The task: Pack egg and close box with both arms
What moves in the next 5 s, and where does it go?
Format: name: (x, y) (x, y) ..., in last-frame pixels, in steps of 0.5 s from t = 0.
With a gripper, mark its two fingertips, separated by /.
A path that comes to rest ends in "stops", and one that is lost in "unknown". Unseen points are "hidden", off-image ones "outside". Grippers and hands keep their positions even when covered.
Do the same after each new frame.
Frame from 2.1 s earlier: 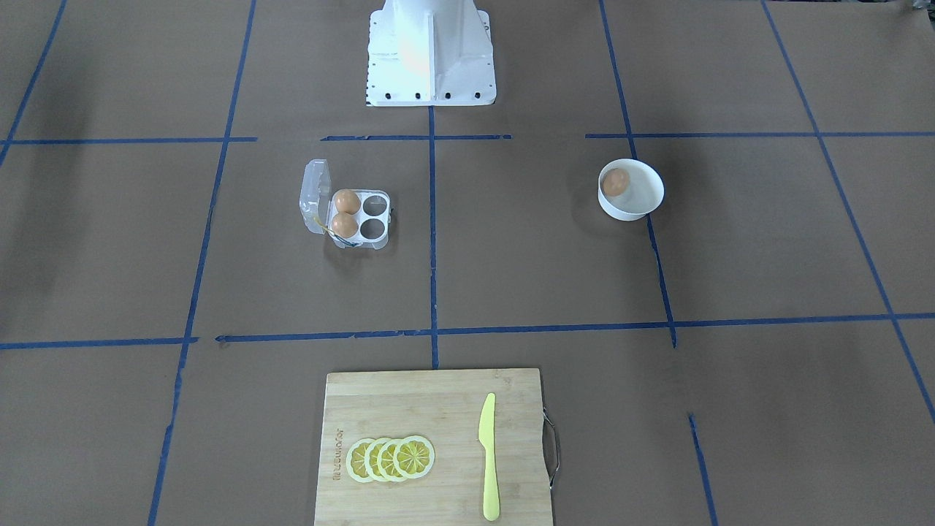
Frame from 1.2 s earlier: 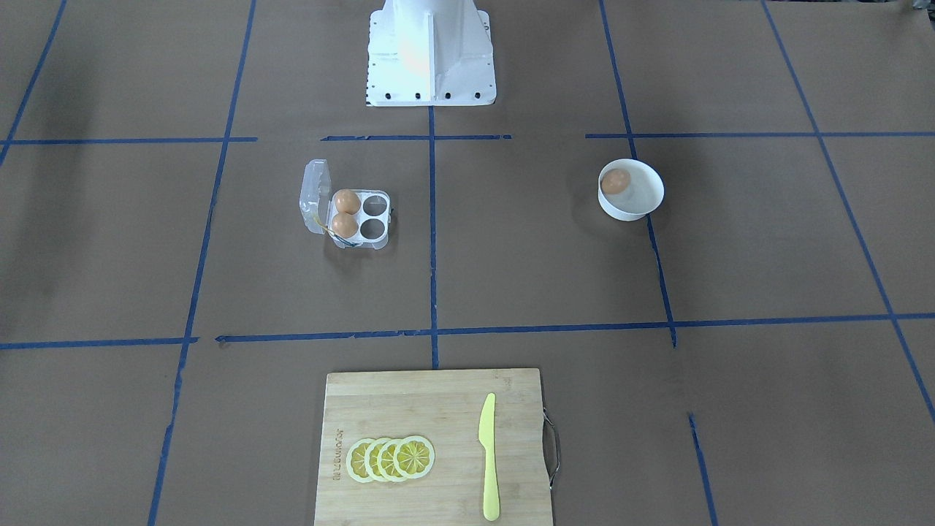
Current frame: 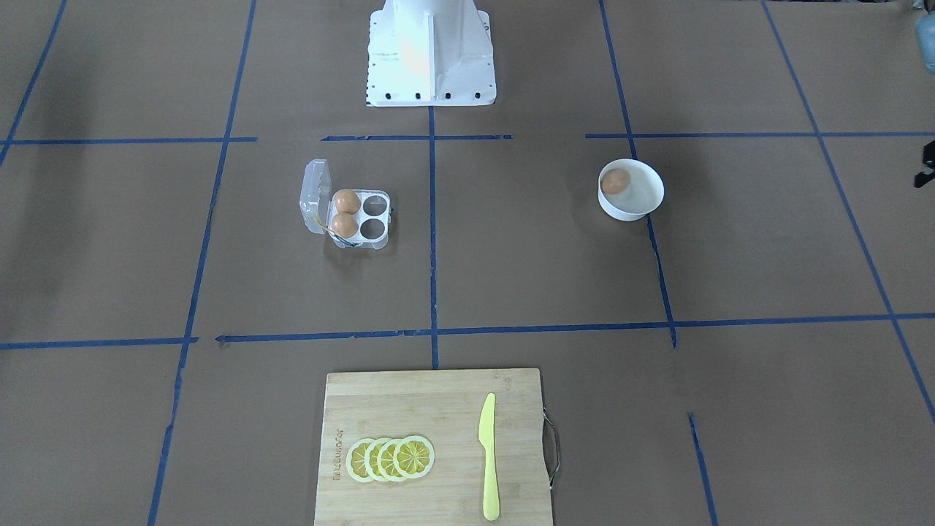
robot's left gripper: outside/(921, 183) (849, 212)/(799, 177) (709, 200)/(672, 165) (654, 202)/(625, 170) (644, 199)/(619, 171) (640, 196)/(617, 170) (637, 194)/(615, 170) (634, 193)/(613, 169) stops

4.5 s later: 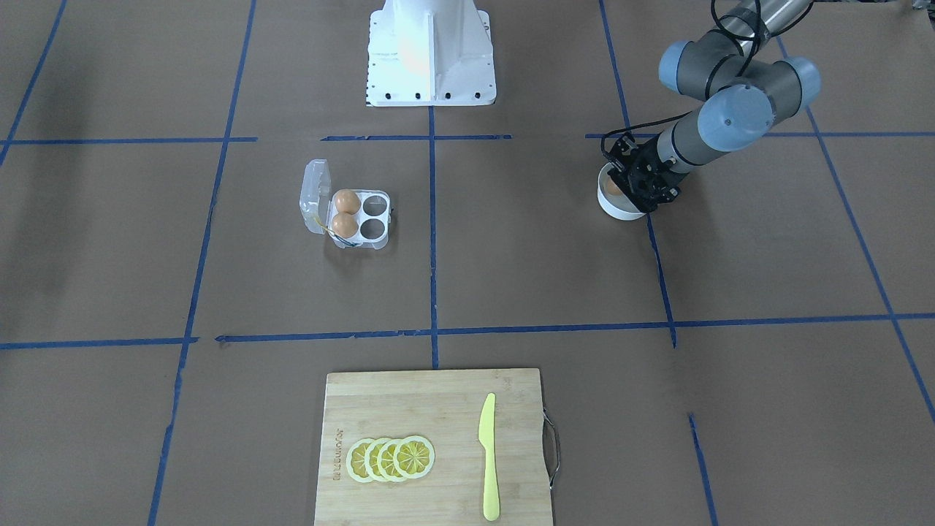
brown egg: (617, 184) (617, 181) (610, 179) (531, 185) (451, 191) (403, 193) (373, 194) (367, 197) (371, 200) stops
robot's left gripper: (630, 193)/(612, 173) (629, 190)/(615, 173) (626, 181)/(611, 163) (584, 185)/(565, 169) (479, 194)/(457, 182) (390, 193)/(365, 186) (378, 194)/(353, 187) (389, 194)/(344, 183) (400, 200)/(351, 189) (465, 213)/(417, 202) (557, 217)/(507, 202)
robot's right gripper: outside outside outside outside outside outside outside outside outside outside (107, 189)/(57, 200)

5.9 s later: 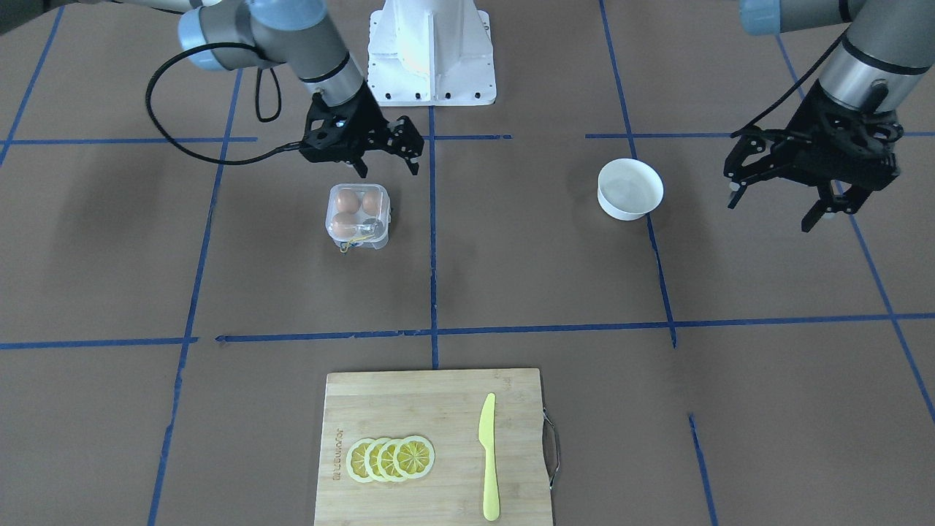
robot's left gripper: (802, 227)/(735, 205) (891, 221)/(819, 199) outside outside outside outside outside stops
robot's right gripper: (414, 173)/(367, 176) (433, 144)/(382, 148) (288, 147)/(236, 148) (42, 162)/outside outside outside outside stops

